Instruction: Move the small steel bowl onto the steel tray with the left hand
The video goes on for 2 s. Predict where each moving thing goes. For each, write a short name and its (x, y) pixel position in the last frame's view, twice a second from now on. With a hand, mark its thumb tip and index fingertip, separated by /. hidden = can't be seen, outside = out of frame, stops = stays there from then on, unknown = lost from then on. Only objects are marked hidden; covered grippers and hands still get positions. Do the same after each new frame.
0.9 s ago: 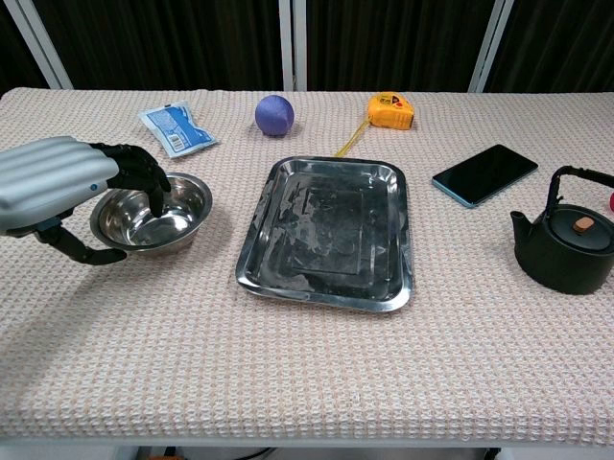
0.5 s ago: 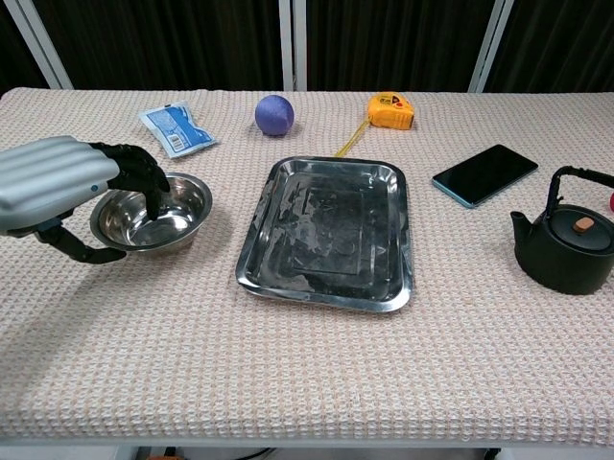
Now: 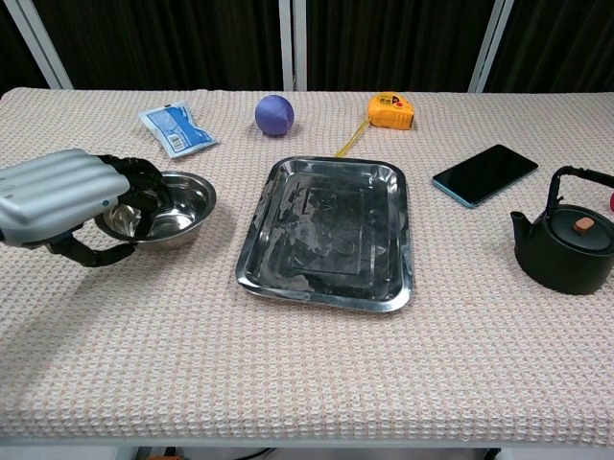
small steel bowl: (155, 211) (167, 190) (250, 169) (317, 192) (319, 203)
left robot hand: (134, 247)/(139, 237) (140, 223)/(141, 216) (218, 201)/(220, 193) (282, 220)/(290, 207) (274, 226)/(300, 195)

